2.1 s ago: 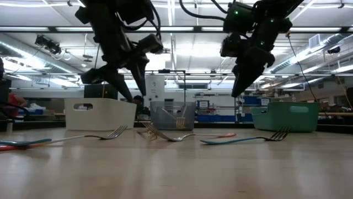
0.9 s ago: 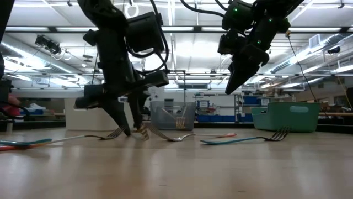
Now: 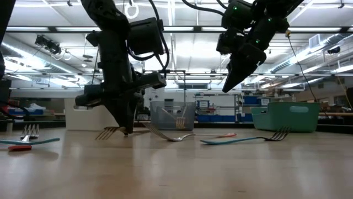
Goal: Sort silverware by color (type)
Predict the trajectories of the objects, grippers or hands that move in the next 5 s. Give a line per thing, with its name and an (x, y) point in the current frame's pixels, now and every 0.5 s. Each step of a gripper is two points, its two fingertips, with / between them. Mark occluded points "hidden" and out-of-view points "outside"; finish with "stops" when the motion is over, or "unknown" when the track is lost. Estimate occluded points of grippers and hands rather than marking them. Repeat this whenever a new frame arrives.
gold fork: (124, 132) (136, 117) (156, 95) (167, 87) (169, 91) (172, 95) (177, 101) (174, 115) stops
robot's left gripper: (129, 133)/(130, 133) (142, 121)/(143, 121) (161, 94)/(162, 93) (173, 82)/(174, 82) (165, 84)/(165, 84) (168, 99)/(169, 99) (173, 106)/(175, 106) (173, 108)/(177, 107) (173, 94)/(179, 89) (174, 94)/(181, 87) (194, 97)/(202, 90)
robot's right gripper: (224, 91)/(223, 92) (224, 91)/(223, 92) (224, 91)/(223, 92) (224, 89)/(224, 90) (224, 77)/(224, 77) stops

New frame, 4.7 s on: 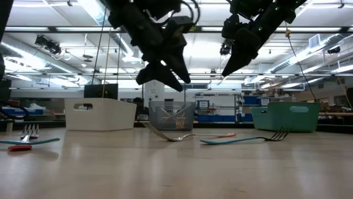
red-handled fork: (188, 135) (188, 135) (188, 135) (187, 135) (175, 108) (156, 98) (137, 94) (117, 89) hidden hidden hidden
robot's left gripper: (182, 90)/(189, 83) (196, 110)/(206, 103) (185, 132)/(193, 131) (185, 139)/(185, 139) (176, 107)/(176, 107) (156, 83)/(156, 83) (135, 75)/(135, 75) (114, 86)/(115, 86) (106, 102)/(107, 102) (97, 114)/(98, 114) (101, 106)/(105, 107)
robot's right gripper: (223, 75)/(223, 76) (223, 74)/(223, 74) (223, 71)/(223, 72) (222, 71)/(222, 71) (222, 71)/(223, 72) (221, 70)/(221, 70) stops

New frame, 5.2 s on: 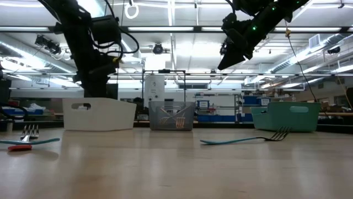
blue-handled fork: (248, 138) (248, 138) (248, 138) (248, 138) (248, 138) (248, 138) (248, 138) (249, 139) (258, 133) (259, 106) (261, 90)
robot's left gripper: (102, 103)/(106, 104) (110, 88)/(114, 86) (133, 65)/(137, 59) (146, 42)/(149, 33) (155, 3)/outside outside outside outside outside outside outside
robot's right gripper: (219, 69)/(220, 69) (217, 68)/(218, 69) (216, 65)/(217, 66) (216, 70)/(216, 72) (229, 82)/(227, 85) (246, 117)/(243, 118) (250, 136)/(245, 136) (262, 146)/(258, 145) (263, 136)/(263, 136) (260, 107)/(260, 107) (260, 90)/(260, 90)

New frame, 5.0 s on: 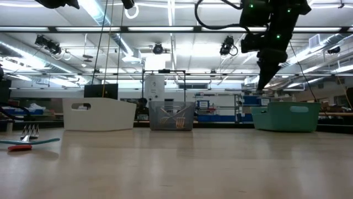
blue-handled fork: (261, 90) (275, 97) hidden hidden hidden hidden hidden hidden hidden hidden hidden
robot's left gripper: outside outside outside outside (86, 49)/(85, 35) (43, 71)/(33, 61) (27, 91)/(12, 84) (6, 119)/outside outside (15, 132)/outside outside
robot's right gripper: (260, 90)/(260, 90) (274, 96)/(274, 96) (280, 112)/(280, 112) (282, 124)/(284, 124) (277, 110)/(281, 110) (261, 84)/(265, 84) (250, 75)/(253, 76) (248, 74)/(251, 74) stops

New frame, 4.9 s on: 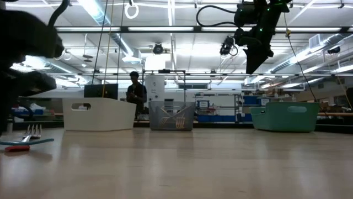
blue-handled fork: (12, 143) (9, 143) (24, 122) (95, 72) (147, 51) (169, 35) (184, 22) (189, 15) (192, 15) (198, 22) (214, 40)
robot's left gripper: outside outside (16, 126)/(14, 126) (112, 66)/(112, 65) (156, 51)/(156, 51) (168, 33)/(169, 32) (186, 17)/(186, 17) (187, 10)/(188, 9) (189, 8)/(190, 7) (188, 15)/(191, 9) (178, 35)/(184, 30)
robot's right gripper: (247, 73)/(249, 74) (247, 73)/(249, 74) (246, 73)/(249, 74) (226, 59)/(228, 62) (204, 37)/(206, 42) (190, 14)/(194, 24) (187, 16)/(191, 23) (186, 14)/(189, 19) (186, 15)/(187, 17) (190, 22)/(190, 22) (213, 44)/(213, 44)

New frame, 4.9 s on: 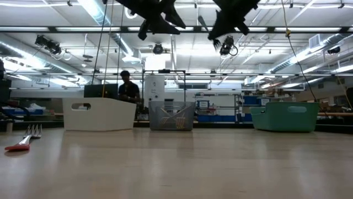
blue-handled fork: (210, 34) (232, 65) (255, 95) hidden hidden hidden hidden hidden hidden hidden hidden
robot's left gripper: (179, 32)/(185, 26) (178, 37)/(183, 32) (174, 25)/(179, 19) (175, 24)/(180, 17) (147, 47)/(150, 40) (132, 50)/(135, 42) (74, 65)/(72, 58) (15, 96)/(9, 90) outside outside outside
robot's right gripper: (207, 37)/(207, 37) (233, 70)/(233, 70) (259, 99)/(259, 99) (281, 112)/(281, 112) (286, 117)/(288, 116) (280, 116)/(282, 116) (272, 105)/(274, 105) (253, 95)/(255, 96) (242, 90)/(243, 91) (232, 85)/(234, 85) (223, 79)/(225, 80)

